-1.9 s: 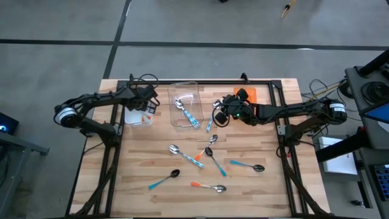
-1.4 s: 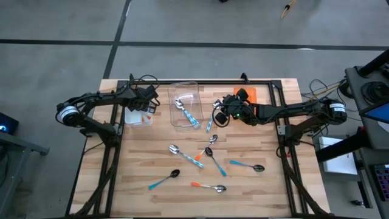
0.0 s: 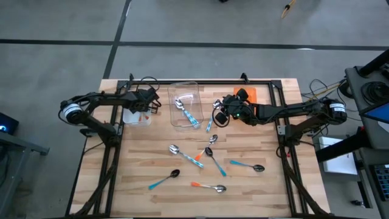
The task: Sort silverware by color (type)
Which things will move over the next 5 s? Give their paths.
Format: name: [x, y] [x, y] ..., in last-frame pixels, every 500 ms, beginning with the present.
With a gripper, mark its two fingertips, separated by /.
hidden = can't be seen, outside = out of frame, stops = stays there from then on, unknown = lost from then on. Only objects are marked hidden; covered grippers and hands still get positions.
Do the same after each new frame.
silver spoon with orange handle: [140, 108] [140, 101] [142, 98] [151, 109] [162, 111] [173, 108] [178, 107] [182, 105] [189, 103] [197, 101] [209, 105]
robot's left gripper: [143, 106]/[143, 106] [142, 100]/[142, 100] [153, 89]/[153, 89] [151, 110]/[151, 110] [166, 109]/[166, 109] [175, 106]/[175, 107] [180, 105]/[180, 105] [181, 105]/[180, 105] [181, 98]/[181, 102] [184, 95]/[185, 100] [186, 103]/[186, 107]
robot's right gripper: [219, 101]/[222, 98] [219, 101]/[222, 98] [211, 105]/[213, 101] [195, 116]/[195, 111] [179, 121]/[178, 112] [174, 120]/[173, 112] [173, 114]/[173, 113] [177, 108]/[177, 108] [185, 101]/[185, 101] [196, 94]/[196, 94] [204, 98]/[204, 98]

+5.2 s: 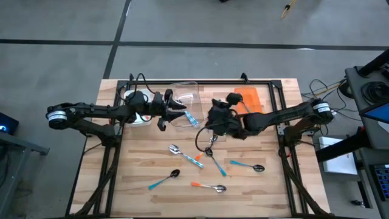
silver spoon with orange handle: [216, 108] [216, 123] [216, 124] [215, 126] [217, 124] [222, 120] [227, 117] [224, 116] [219, 118] stops
robot's left gripper: [187, 108]/[186, 113] [187, 114]/[186, 118] [183, 114]/[182, 119] [174, 111]/[173, 117] [173, 112]/[173, 117] [173, 113]/[173, 118] [178, 111]/[177, 116] [192, 111]/[192, 116] [207, 103]/[207, 113] [211, 103]/[212, 110] [212, 105]/[212, 108]
robot's right gripper: [213, 99]/[213, 99] [218, 113]/[218, 113] [222, 118]/[223, 117] [219, 122]/[225, 121] [221, 123]/[224, 123] [224, 123]/[224, 123] [227, 112]/[227, 112] [220, 113]/[220, 113] [217, 113]/[217, 113] stops

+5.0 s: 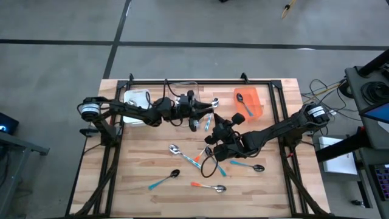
silver spoon with orange handle: [218, 117] [218, 117] [217, 116] [197, 104] [153, 93] [138, 103] [138, 106] stops
robot's left gripper: [212, 105]/[212, 108] [212, 106]/[212, 107] [212, 105]/[212, 105] [199, 95]/[199, 95] [147, 80]/[147, 80] [137, 90]/[137, 90] [139, 92]/[139, 92] [138, 93]/[138, 93] [138, 95]/[138, 95] stops
robot's right gripper: [215, 114]/[215, 114] [215, 114]/[215, 114] [214, 114]/[216, 113] [212, 113]/[216, 110] [215, 107]/[219, 104] [215, 103]/[219, 100] stops

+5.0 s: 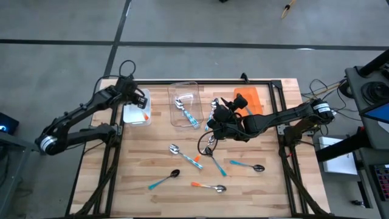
robot's left gripper: [138, 96]/[139, 97] [140, 97]/[141, 97] [140, 98]/[141, 98] [140, 98]/[141, 98] [140, 98]/[142, 98] [141, 96]/[143, 97] [155, 91]/[156, 93] [160, 104]/[161, 107] [163, 106]/[165, 109] [166, 104]/[168, 107] [167, 102]/[168, 105]
robot's right gripper: [217, 102]/[221, 98] [217, 102]/[221, 98] [217, 102]/[221, 98] [217, 102]/[221, 98] [217, 102]/[221, 98] [217, 102]/[221, 98] [206, 119]/[210, 116] [224, 148]/[228, 145] [248, 167]/[250, 163] [240, 161]/[242, 160] [236, 161]/[236, 161]

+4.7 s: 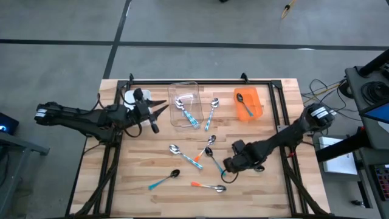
black spoon with blue handle: [248, 165] [252, 172] [257, 179] [258, 181] [258, 181] [257, 181] [242, 163] [234, 135] [242, 106] [252, 102] [254, 100]
robot's left gripper: [167, 101]/[168, 104] [167, 101]/[168, 105] [167, 102]/[169, 105] [169, 103]/[170, 106] [169, 102]/[171, 105] [170, 101]/[172, 105] [170, 101]/[172, 104] [171, 102]/[173, 105] [167, 93]/[169, 96] [161, 78]/[163, 80] [160, 77]/[163, 80]
robot's right gripper: [237, 161]/[237, 161] [238, 167]/[238, 167] [246, 178]/[246, 178] [254, 180]/[258, 178] [256, 179]/[261, 177] [255, 177]/[255, 177] [244, 168]/[244, 168] [224, 132]/[224, 132] [241, 100]/[242, 100] [252, 100]/[252, 100] [251, 99]/[251, 99]

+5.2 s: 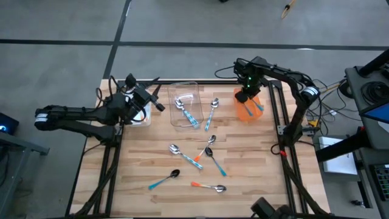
black spoon with blue handle: [254, 100] [251, 101] [251, 100] [249, 101] [248, 102] [247, 103] [246, 104] stops
robot's right gripper: [251, 99]/[251, 99] [248, 100]/[248, 100] [248, 99]/[248, 99] [247, 101]/[247, 101] [246, 102]/[246, 102] [246, 103]/[246, 103] [244, 102]/[244, 102] [245, 104]/[245, 104] [245, 105]/[245, 105] [244, 105]/[244, 105] [243, 102]/[245, 101]

